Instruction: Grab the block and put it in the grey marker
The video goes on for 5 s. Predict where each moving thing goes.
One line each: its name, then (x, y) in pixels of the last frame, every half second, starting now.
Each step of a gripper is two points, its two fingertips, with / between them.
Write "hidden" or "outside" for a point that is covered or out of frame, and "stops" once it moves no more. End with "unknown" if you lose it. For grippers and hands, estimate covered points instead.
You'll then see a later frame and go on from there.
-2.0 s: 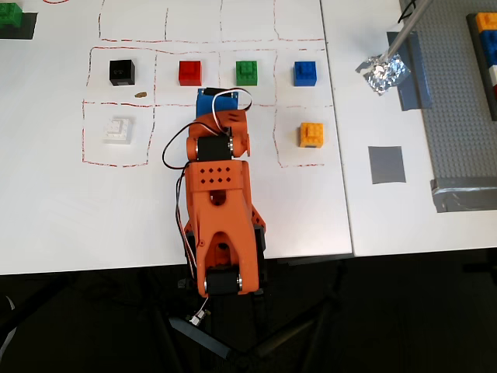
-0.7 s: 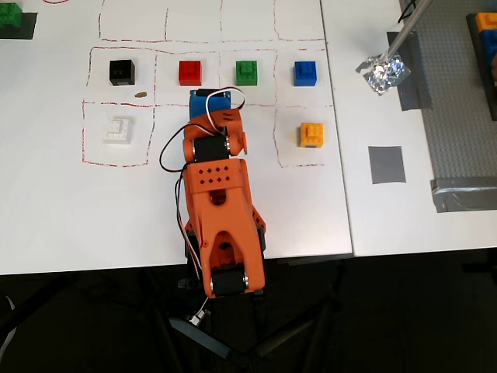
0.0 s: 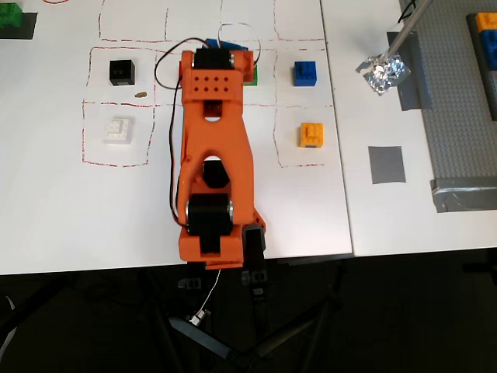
blue block: (305, 74) (305, 74) (305, 74) (305, 74) (305, 74) (305, 74) (305, 74) (308, 74) (310, 80) (311, 86) hidden
gripper: (221, 76)/(221, 76) (249, 63)/(249, 63) (276, 69)/(277, 71) (276, 75)/(292, 101) (283, 59)/(298, 92) (288, 65)/(301, 98) (297, 65)/(309, 99) (301, 68)/(311, 101) (308, 73)/(312, 91) (305, 79)/(309, 96) (293, 72)/(301, 90)

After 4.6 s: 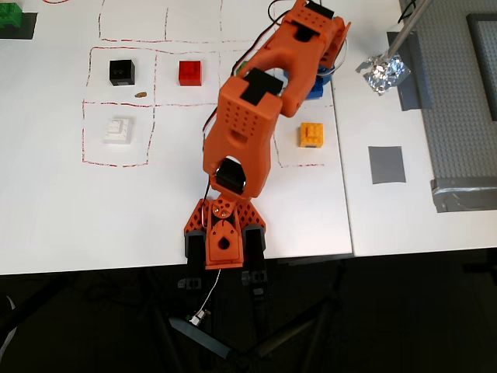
blue block: (311, 87) hidden hidden hidden hidden hidden hidden (391, 166) stops
gripper: (304, 79)/(308, 96) (290, 73)/(301, 90) (313, 81)/(333, 91) (371, 120)/(394, 126) (371, 152)/(393, 157) (371, 169)/(391, 172) (377, 176)/(404, 179) (360, 161)/(397, 164) (280, 124)/(314, 124) (226, 87)/(235, 86) (210, 87)/(210, 87)

